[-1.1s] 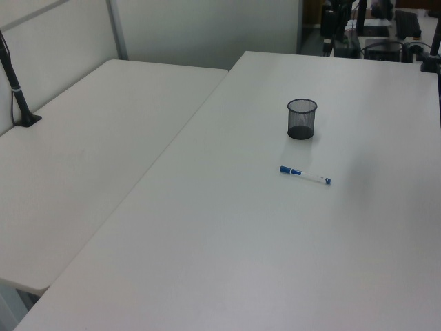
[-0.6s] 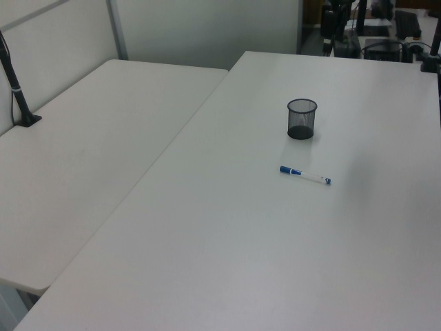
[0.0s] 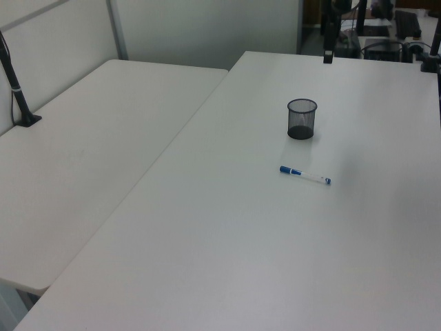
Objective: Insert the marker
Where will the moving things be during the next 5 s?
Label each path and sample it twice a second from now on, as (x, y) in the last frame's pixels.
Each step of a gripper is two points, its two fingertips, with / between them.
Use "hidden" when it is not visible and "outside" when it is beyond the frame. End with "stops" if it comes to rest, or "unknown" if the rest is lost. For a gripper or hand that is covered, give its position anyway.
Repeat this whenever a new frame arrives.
blue and white marker: (305, 175) (305, 175) (305, 175) (305, 175) (304, 174) (302, 127) (307, 86) (313, 75) (299, 75) (283, 90) (292, 94)
gripper: (330, 50)/(326, 62) (312, 109)/(307, 125) (302, 140)/(291, 156) (292, 160)/(282, 174) (286, 168)/(283, 171) (276, 118)/(273, 121) (293, 70)/(290, 72) (303, 62)/(301, 65) (287, 58)/(285, 60) (270, 76)/(268, 79) (280, 80)/(279, 83)

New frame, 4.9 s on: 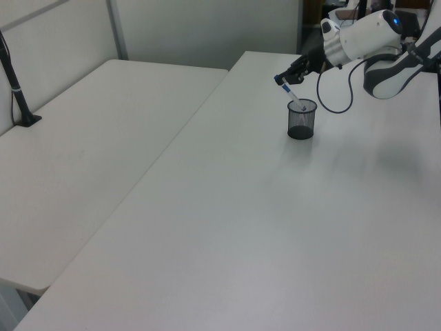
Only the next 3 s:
blue and white marker: (291, 93) (296, 96) (298, 114) stops
gripper: (277, 79)/(276, 82) (283, 81)/(282, 86) (285, 75)/(281, 82) (289, 63)/(277, 76) (288, 59)/(267, 68) (315, 57)/(288, 63) (329, 41)/(315, 51)

